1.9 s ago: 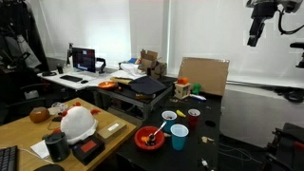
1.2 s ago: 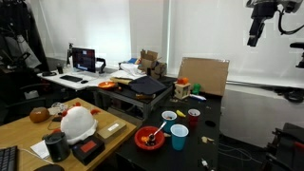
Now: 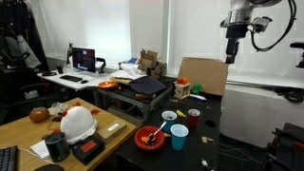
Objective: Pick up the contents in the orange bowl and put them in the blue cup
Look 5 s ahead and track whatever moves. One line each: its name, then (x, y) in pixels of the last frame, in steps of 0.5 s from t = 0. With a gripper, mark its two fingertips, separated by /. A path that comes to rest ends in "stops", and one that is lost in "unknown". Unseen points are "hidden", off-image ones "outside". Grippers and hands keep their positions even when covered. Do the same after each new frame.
gripper: (231, 63)/(228, 64) (202, 77)/(197, 80) (178, 90)/(171, 96) (163, 100)/(156, 107) (163, 110)/(155, 117) (159, 124)/(150, 130) (160, 134)/(150, 140) (157, 135)/(147, 141) (154, 136)/(149, 140) (152, 136)/(149, 137) (151, 128)/(148, 131)

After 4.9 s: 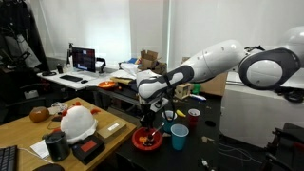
clear packet of dark candy: (150, 140) (150, 140) (150, 140) (150, 140) (150, 140) (150, 140) (150, 140) (150, 132) (153, 125) (156, 117) (159, 113)
gripper: (151, 128)/(148, 132) (151, 126)/(150, 126) (154, 127)/(149, 132) (156, 129)/(148, 137) (156, 135)/(150, 141) (153, 139)/(152, 140) (153, 137)/(152, 138) (151, 129)/(151, 130) (154, 122)/(154, 122) (160, 118)/(159, 118) (163, 114)/(162, 114)

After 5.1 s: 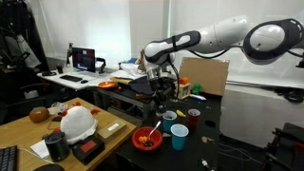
clear packet of dark candy: (160, 112) (164, 111) (173, 115) (181, 118) (184, 124) (182, 126) (180, 128) (178, 130) (179, 131) (180, 133) (181, 134)
gripper: (164, 113)/(163, 113) (168, 111)/(168, 111) (176, 111)/(176, 111) (186, 116)/(185, 116) (188, 120)/(188, 121) (187, 122)/(187, 122) (184, 125)/(184, 125) (183, 125)/(183, 126) (183, 123)/(180, 125) (175, 116)/(170, 118) (167, 126)/(162, 131)

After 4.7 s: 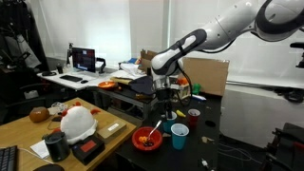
packet of orange candy: (143, 139) (143, 139) (143, 139) (143, 139) (143, 139) (143, 139) (145, 141) (146, 142) (147, 142) stops
gripper: (170, 119)/(165, 122) (162, 129)/(157, 134) (157, 131)/(150, 137) (155, 136)/(148, 143) (155, 137)/(148, 145) (156, 138)/(149, 147) (157, 138)/(150, 147) (161, 136)/(154, 145) (158, 138)/(151, 146) (155, 139)/(148, 147) (153, 137)/(145, 146)

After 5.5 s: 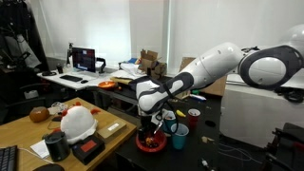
packet of orange candy: (150, 141) (150, 140) (150, 140) (150, 140) (150, 140) (148, 142) (146, 143) (146, 141) (147, 136) (150, 129) (156, 123)
gripper: (152, 137)/(145, 145) (152, 136)/(145, 145) (152, 134)/(145, 143) (152, 135)/(145, 144) (152, 136)/(145, 145) (151, 139)/(147, 146) (150, 141)/(148, 145) (150, 139)/(148, 142) (152, 133)/(149, 137) (154, 127)/(152, 129) (160, 121)/(158, 122)

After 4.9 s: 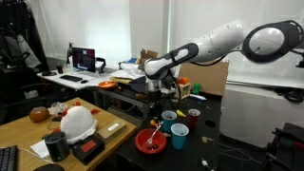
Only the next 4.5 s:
packet of orange candy: (155, 123) (161, 120) (168, 119) (176, 121) (180, 125) (180, 129) hidden hidden hidden hidden
gripper: (159, 122)/(157, 123) (165, 119)/(163, 120) (172, 117)/(171, 119) (181, 119)/(179, 120) (185, 123)/(184, 124) (185, 122)/(183, 123) (181, 118)/(178, 121) (174, 116)/(170, 119) (166, 122)/(162, 125) (160, 130)/(155, 136)

